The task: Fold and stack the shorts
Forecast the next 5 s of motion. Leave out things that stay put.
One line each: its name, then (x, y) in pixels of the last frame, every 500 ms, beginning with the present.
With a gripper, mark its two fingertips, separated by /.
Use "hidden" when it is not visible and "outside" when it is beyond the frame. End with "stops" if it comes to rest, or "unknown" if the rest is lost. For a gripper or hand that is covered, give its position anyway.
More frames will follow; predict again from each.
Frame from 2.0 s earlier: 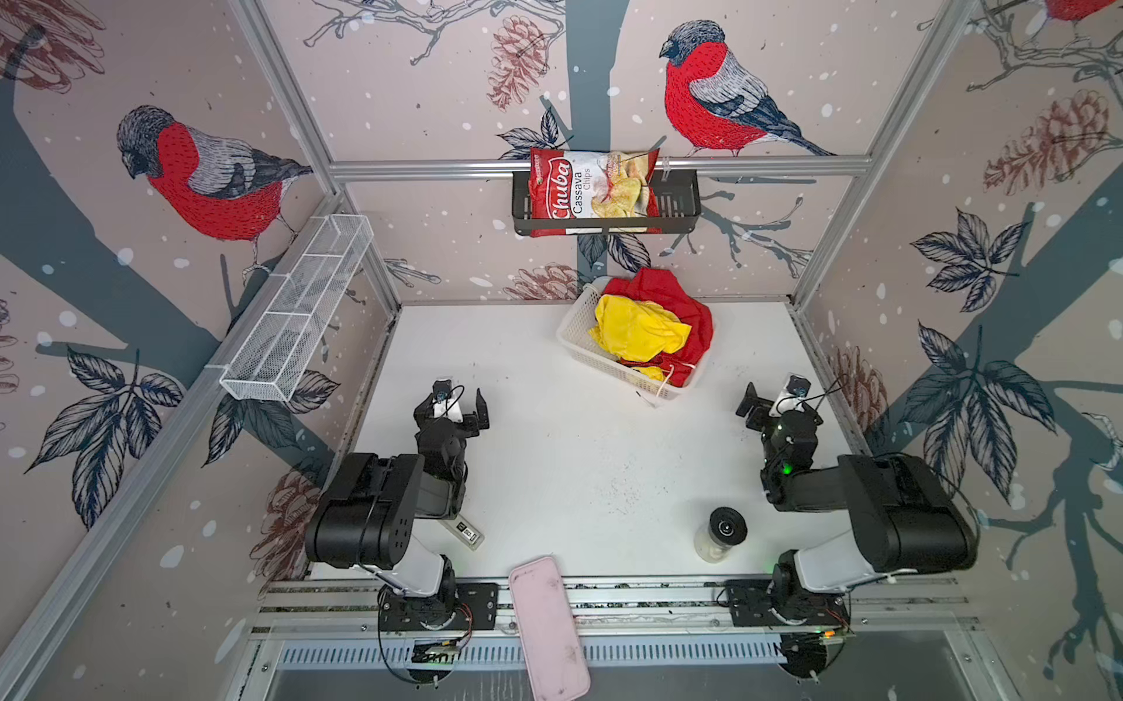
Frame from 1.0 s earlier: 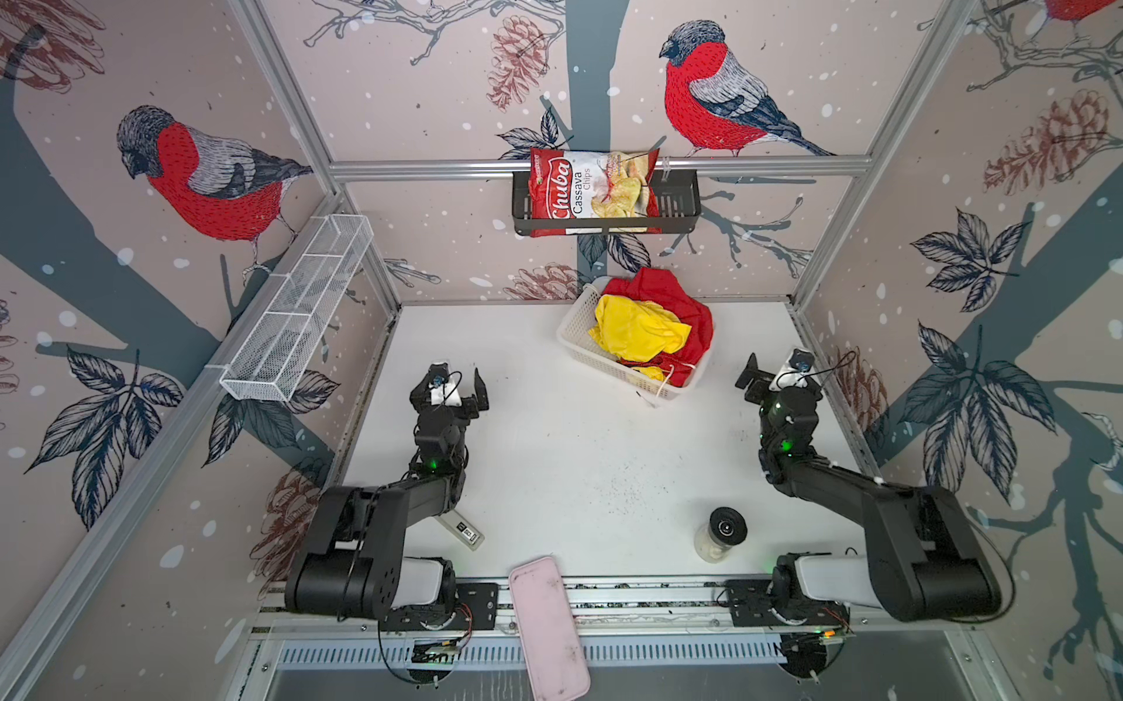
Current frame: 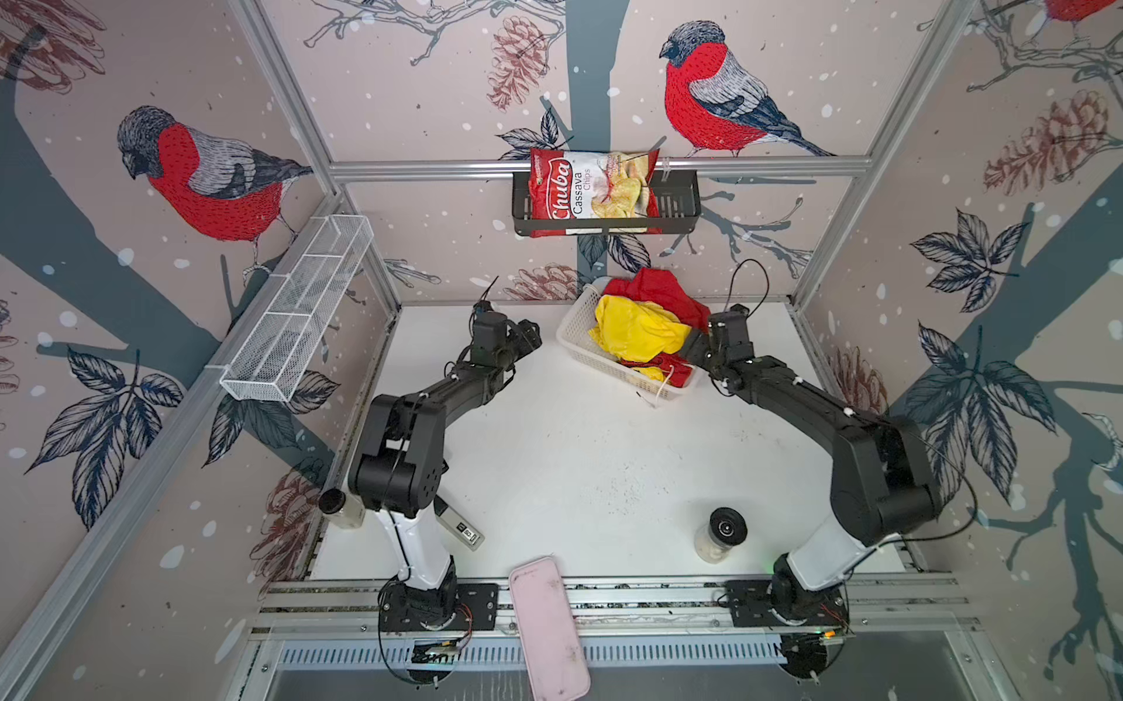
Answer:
yellow shorts: (639, 331) (640, 334) (699, 359) (759, 365) (759, 347) (757, 344) (753, 345) (758, 323) (778, 258) (710, 300) (620, 370)
red shorts: (667, 321) (668, 321) (736, 353) (806, 368) (806, 357) (801, 356) (799, 360) (794, 365) (783, 363) stops
white plastic basket: (633, 342) (636, 340) (709, 364) (771, 373) (774, 357) stops
robot's left gripper: (516, 339)/(539, 325) (564, 339)/(586, 328) (632, 343)/(656, 339) (632, 334)/(659, 331) (608, 317)/(636, 310) (594, 303)/(624, 296) (590, 291)/(615, 281) (584, 276)/(611, 266) (580, 259)/(608, 249) (530, 237)/(568, 224) (502, 244)/(544, 229)
robot's right gripper: (687, 340)/(718, 355) (684, 360)/(697, 369) (731, 414)/(734, 419) (788, 432)/(789, 438) (773, 387)/(781, 423) (770, 345)/(805, 377) (744, 342)/(758, 351) (801, 248)/(802, 249) (865, 133)/(866, 134) (666, 204)/(672, 206) (597, 373)/(638, 371)

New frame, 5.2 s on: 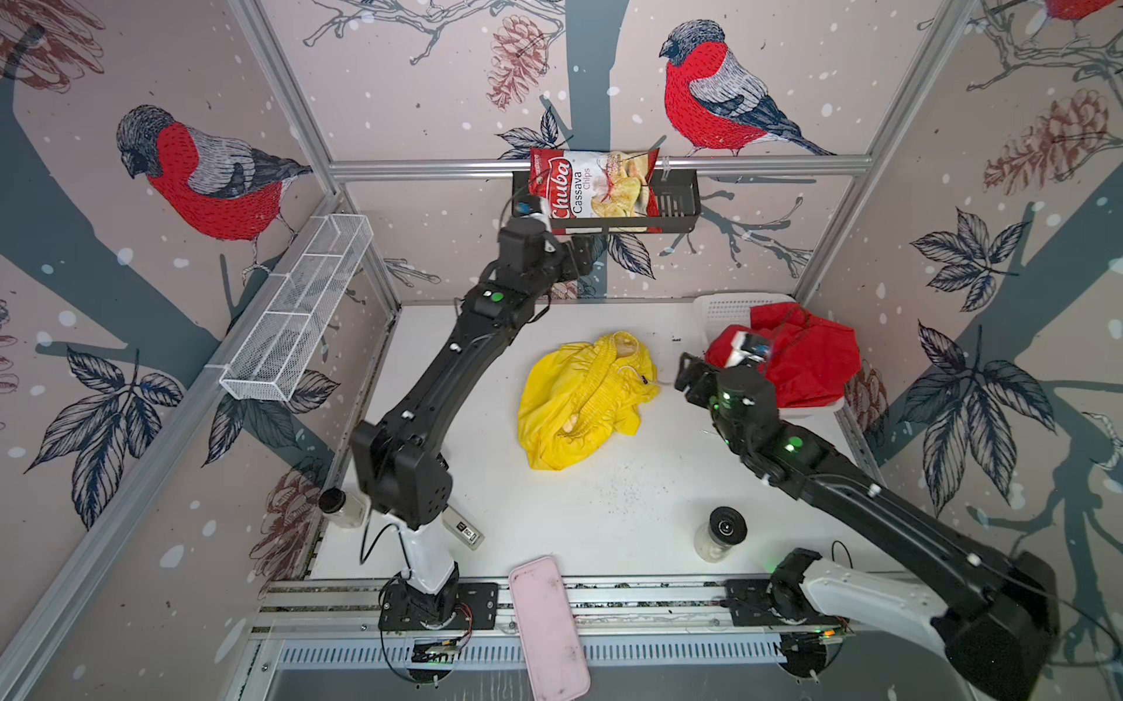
yellow shorts: (584, 398) (584, 398) (584, 398) (600, 365) (601, 377) (601, 390) (602, 400) (602, 400) (602, 405) (602, 415) (603, 425)
robot's left gripper: (557, 249)/(593, 242) (606, 335)/(641, 339) (608, 352)/(642, 354) (623, 294)/(625, 294) (626, 251)/(627, 252) (525, 377)/(527, 377) (498, 404)/(501, 404) (471, 386)/(508, 376) (483, 384)/(514, 368) (494, 391)/(520, 375) (481, 369)/(511, 352)
robot's right gripper: (683, 357)/(718, 371) (727, 382)/(757, 403) (721, 390)/(751, 412) (706, 376)/(736, 397) (728, 330)/(757, 350) (722, 338)/(750, 357) (671, 333)/(703, 346) (632, 315)/(657, 319) (664, 364)/(666, 364) (679, 441)/(700, 446) (693, 382)/(716, 391)

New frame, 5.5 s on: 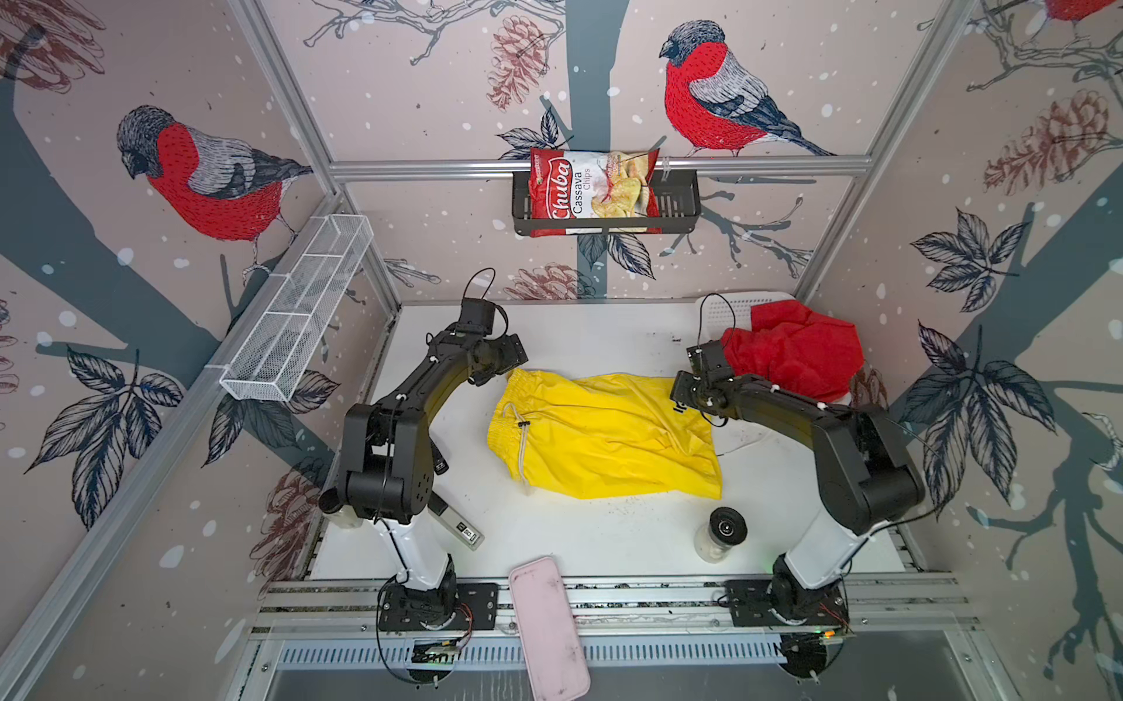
yellow shorts: (604, 435) (611, 426) (639, 405) (654, 398) (654, 405) (652, 393) (645, 360) (622, 355) (597, 418) stops
robot's left gripper: (495, 371)/(524, 355) (511, 348)/(512, 347) (492, 343)/(514, 331) (516, 352)/(539, 335) (574, 325)/(601, 314) (614, 351)/(617, 350) (566, 232)/(568, 231) (529, 327)/(530, 326) (504, 453)/(520, 440) (485, 410)/(505, 395) (507, 429)/(530, 412)
robot's right gripper: (675, 388)/(699, 396) (666, 363)/(668, 363) (701, 273)/(702, 273) (736, 380)/(736, 381) (753, 423)/(754, 423) (748, 418)/(748, 419) (747, 317)/(747, 318) (732, 362)/(733, 362) (709, 442)/(712, 444) (728, 436)/(748, 449) (729, 435)/(749, 449)

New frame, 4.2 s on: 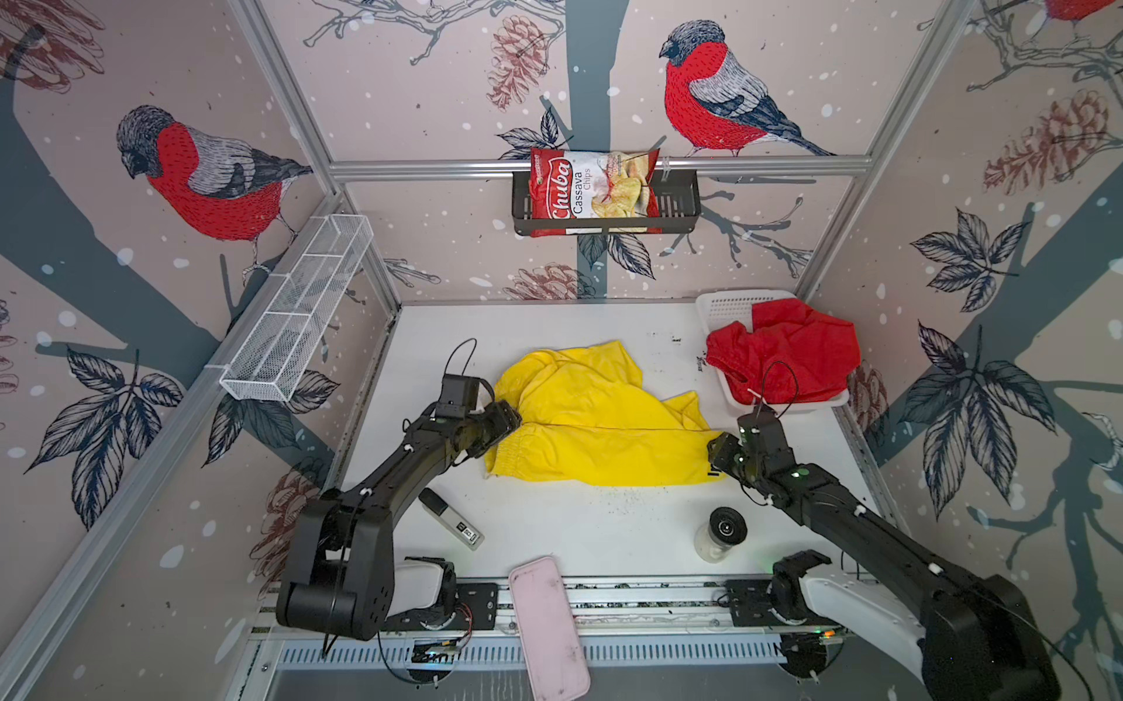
yellow shorts: (597, 421) (597, 421) (595, 419) (593, 417) (590, 419) (590, 419) (588, 416) (583, 415) (577, 415) (573, 415) (593, 371)
robot's left gripper: (496, 436)/(520, 418) (497, 413)/(509, 405) (524, 426)/(534, 418) (520, 368)/(522, 367) (478, 393)/(501, 381) (481, 444)/(508, 428) (504, 440)/(506, 439) (491, 407)/(491, 407) (468, 408)/(469, 408) (470, 411)/(471, 411) (463, 353)/(463, 353)
robot's right gripper: (709, 444)/(724, 453) (736, 434)/(755, 448) (716, 432)/(736, 446) (673, 398)/(683, 401) (607, 395)/(625, 396) (573, 407)/(596, 403) (609, 407)/(632, 406) (693, 407)/(713, 413) (700, 442)/(726, 452) (677, 454)/(689, 460) (717, 340)/(717, 341)

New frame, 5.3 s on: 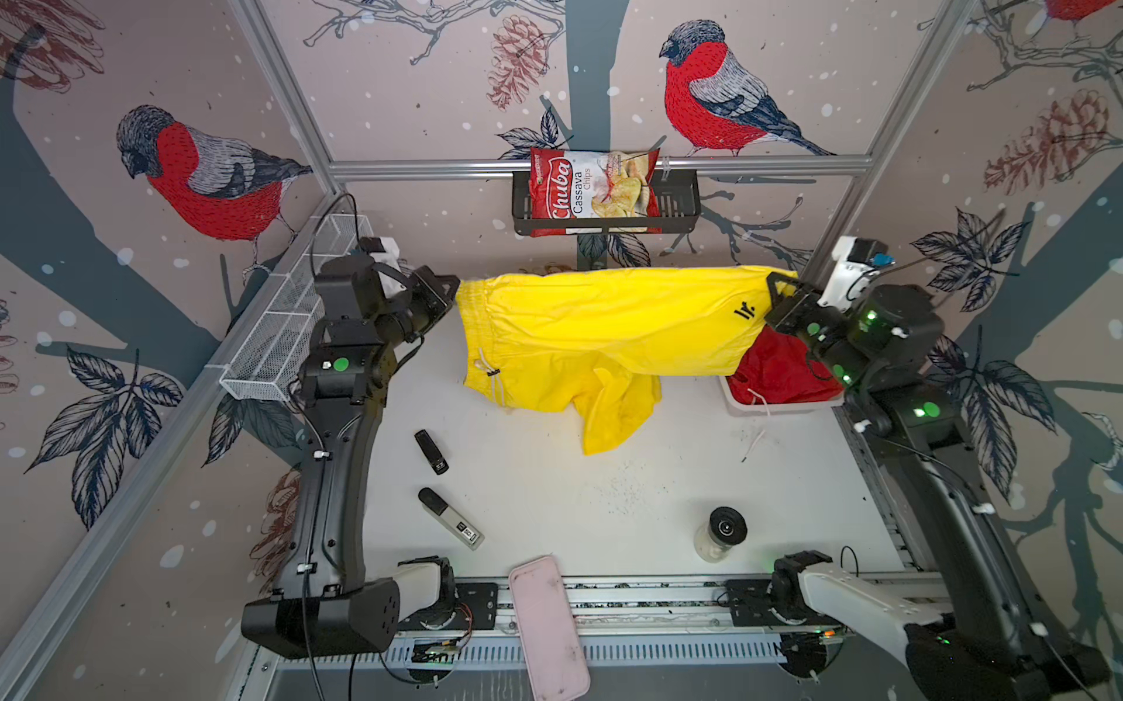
yellow shorts: (609, 338) (658, 319) (675, 327) (630, 357) (585, 386) (566, 397) stops
robot's left gripper: (455, 278)/(456, 278) (446, 192)/(447, 192) (459, 259)/(460, 258) (463, 326)/(464, 326) (469, 313)/(470, 312) (449, 312)/(464, 293) (518, 320)/(523, 315) (575, 327)/(577, 326) (592, 329)/(606, 327) (619, 349)/(640, 355) (621, 353)/(636, 359)
robot's right gripper: (772, 275)/(773, 275) (959, 196)/(960, 196) (783, 230)/(784, 231) (680, 331)/(681, 331) (658, 276)/(670, 282) (641, 283)/(661, 290) (644, 369)/(666, 375) (641, 359)/(647, 362) (621, 315)/(627, 318) (638, 308)/(644, 311) (660, 288)/(666, 291)

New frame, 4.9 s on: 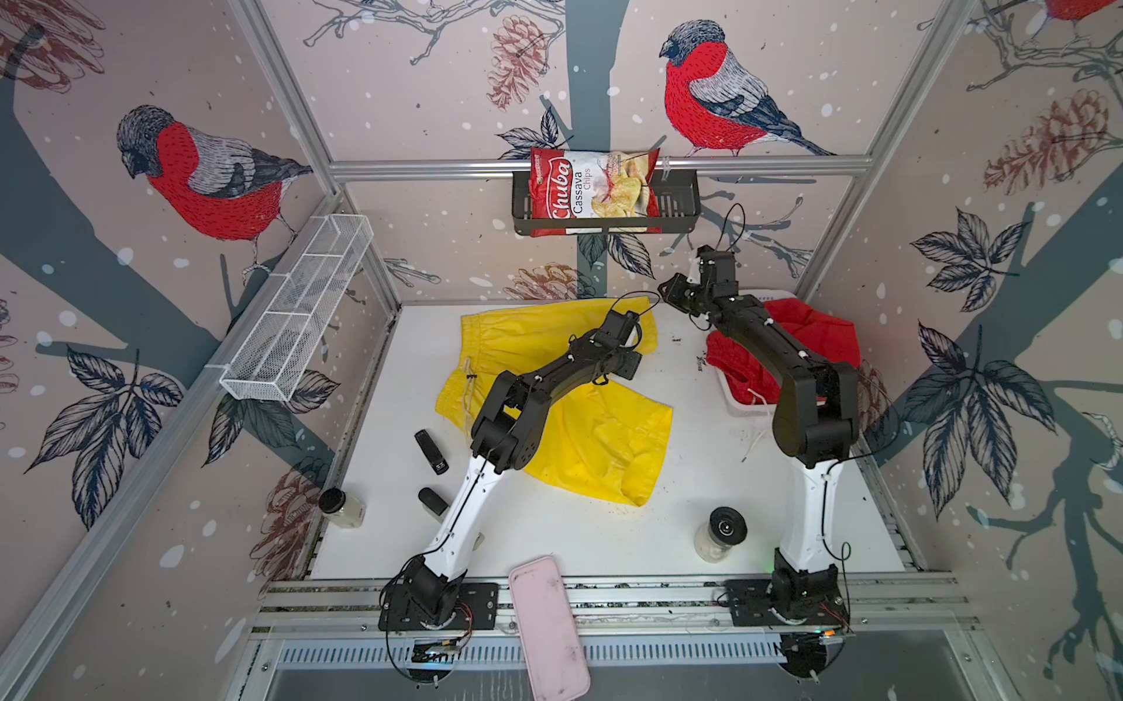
robot's left gripper: (616, 354)/(637, 364) (602, 341)/(603, 340) (587, 339)/(588, 338) (586, 339)/(586, 338) (581, 339)/(594, 329) (552, 335)/(565, 324) (529, 345)/(541, 337) (527, 341)/(538, 335) (503, 340)/(511, 334) (504, 344)/(516, 334) (530, 379)/(546, 371)
robot's right gripper: (659, 287)/(665, 291) (658, 304)/(664, 308) (613, 317)/(622, 320) (593, 330)/(607, 336) (614, 342)/(614, 342) (656, 368)/(662, 371) (666, 381)/(672, 384) (652, 368)/(652, 368) (670, 377)/(670, 377) (653, 373)/(669, 377) (652, 431)/(661, 434)

